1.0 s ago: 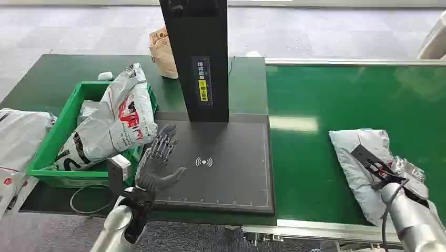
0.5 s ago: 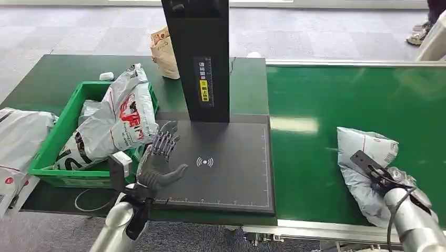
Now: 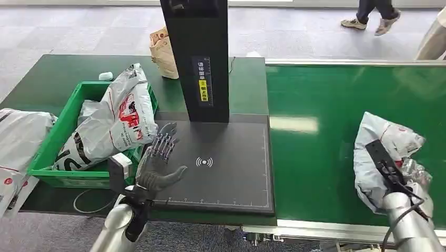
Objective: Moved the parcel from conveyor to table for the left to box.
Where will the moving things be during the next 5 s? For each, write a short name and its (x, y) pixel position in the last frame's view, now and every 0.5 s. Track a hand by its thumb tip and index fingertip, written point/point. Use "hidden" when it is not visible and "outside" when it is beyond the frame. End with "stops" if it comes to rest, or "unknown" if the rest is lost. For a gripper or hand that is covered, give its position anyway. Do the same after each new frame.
white plastic parcel with red print: (385, 161) (360, 103) (229, 125) (221, 162) (221, 162) (223, 162) (211, 154) (177, 131) (143, 108) (114, 100) (91, 113)
left robot hand: (186, 167)/(174, 124) (180, 164)/(164, 120) (183, 151)/(162, 109) (181, 148)/(159, 107) (178, 154)/(157, 115) (194, 161)/(185, 120) (192, 157)/(201, 123) (156, 138)/(157, 113) (120, 119)/(112, 104) (93, 114)/(73, 96) (80, 130)/(41, 90)
right robot hand: (391, 169)/(403, 160) (376, 123)/(386, 106) (250, 125)/(248, 107) (227, 148)/(223, 136) (231, 140)/(236, 92) (264, 133)/(288, 84) (286, 137)/(316, 90) (296, 137)/(332, 91) (306, 137)/(347, 93) (312, 138)/(355, 94) (311, 139)/(353, 95)

